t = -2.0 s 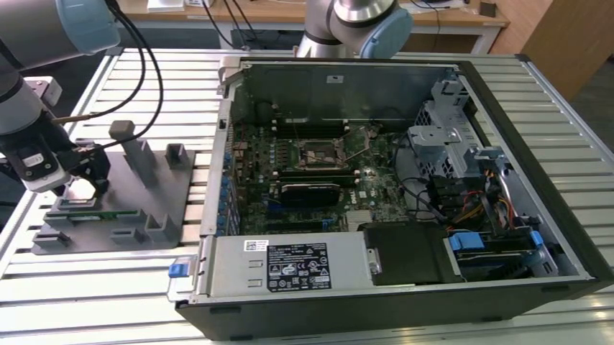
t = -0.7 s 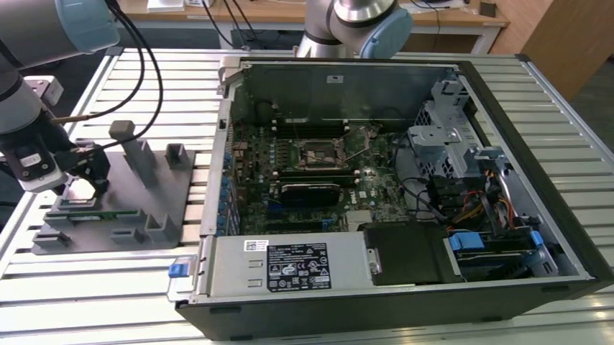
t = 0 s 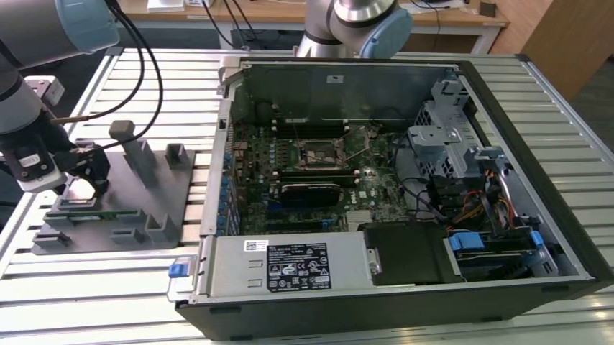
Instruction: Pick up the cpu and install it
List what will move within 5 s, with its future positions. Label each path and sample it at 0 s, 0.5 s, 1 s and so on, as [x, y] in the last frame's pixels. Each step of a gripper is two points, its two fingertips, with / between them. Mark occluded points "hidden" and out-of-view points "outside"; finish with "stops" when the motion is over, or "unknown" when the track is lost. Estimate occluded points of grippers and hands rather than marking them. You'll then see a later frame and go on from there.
square silver CPU chip: [81, 193] [81, 193] [81, 193] [81, 193] [81, 193] [80, 191] [76, 187] [72, 182] [68, 177] stops
gripper: [104, 198]/[68, 199] [104, 198]/[68, 199] [102, 199]/[70, 200] [102, 199]/[70, 200] [100, 199]/[73, 200] [99, 199]/[72, 199] [97, 196]/[70, 197] [94, 192]/[66, 193] [90, 188]/[62, 188] stops

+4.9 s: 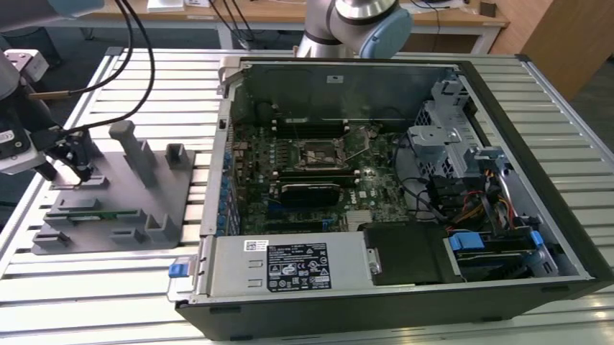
square silver CPU chip: [65, 175] [64, 174] [62, 172] [61, 170] [59, 168] [58, 166] [56, 164] [54, 162] [53, 160] [51, 158] [48, 155]
gripper: [88, 185]/[59, 186] [87, 184]/[58, 185] [86, 182]/[57, 183] [85, 181]/[55, 182] [84, 179]/[54, 180] [82, 177]/[52, 178] [80, 175]/[50, 175] [78, 172]/[48, 173] [76, 170]/[46, 170] [74, 167]/[44, 168] [72, 164]/[41, 165]

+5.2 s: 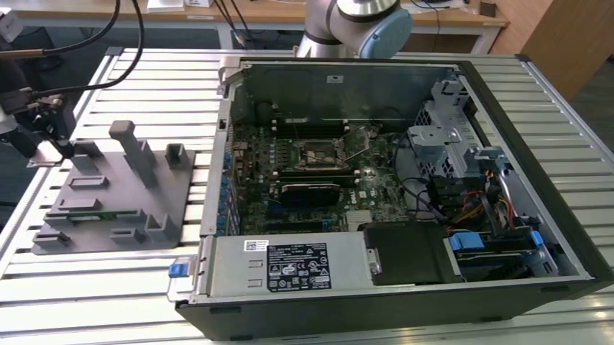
square silver CPU chip: [47, 153] [44, 150] [40, 146] [37, 142] [35, 138] [32, 135] [30, 132] [27, 128] [23, 123] [20, 118] [18, 113]
gripper: [71, 163]/[40, 164] [69, 160]/[37, 161] [66, 156]/[34, 157] [63, 152]/[31, 153] [61, 149]/[29, 149] [60, 146]/[27, 146] [57, 142]/[24, 143] [55, 138]/[21, 139] [53, 134]/[18, 135] [49, 130]/[15, 130] [47, 125]/[12, 125]

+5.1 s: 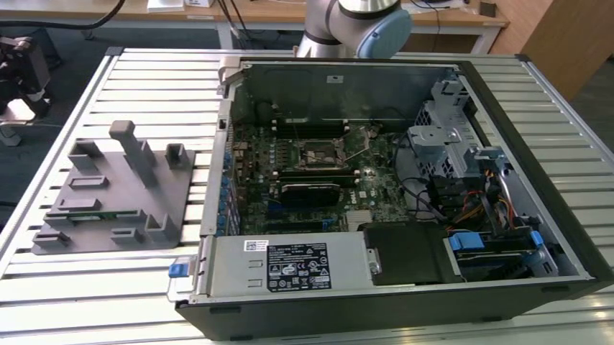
square silver CPU chip: [17, 112] [15, 107] [12, 102] [9, 97] [7, 92] [5, 87] [3, 82] [2, 78] [1, 73] [1, 69] [0, 65]
gripper: [46, 124]/[11, 124] [44, 119]/[8, 119] [41, 114]/[6, 114] [39, 109]/[3, 109] [38, 105]/[1, 105] [36, 101]/outside [34, 96]/outside [31, 90]/outside [29, 86]/outside [27, 81]/outside [25, 76]/outside

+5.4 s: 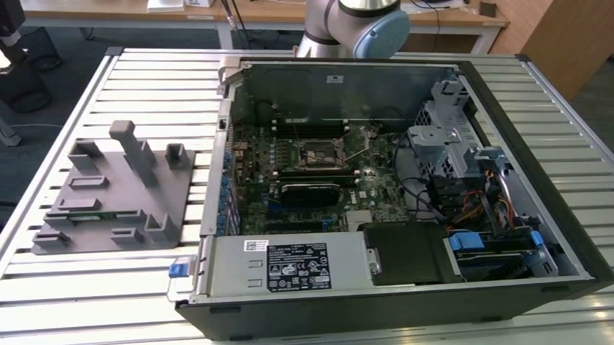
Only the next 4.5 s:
square silver CPU chip: [0, 61] [0, 61] [0, 60] [3, 60] [7, 60] [10, 60] [14, 60] [19, 60] [23, 60] [27, 60]
gripper: [24, 74]/outside [24, 74]/outside [25, 74]/outside [29, 74]/outside [34, 74]/outside [38, 74]/outside [43, 74]/[5, 74] [48, 74]/[10, 74] [53, 74]/[15, 74] [57, 74]/[19, 74]

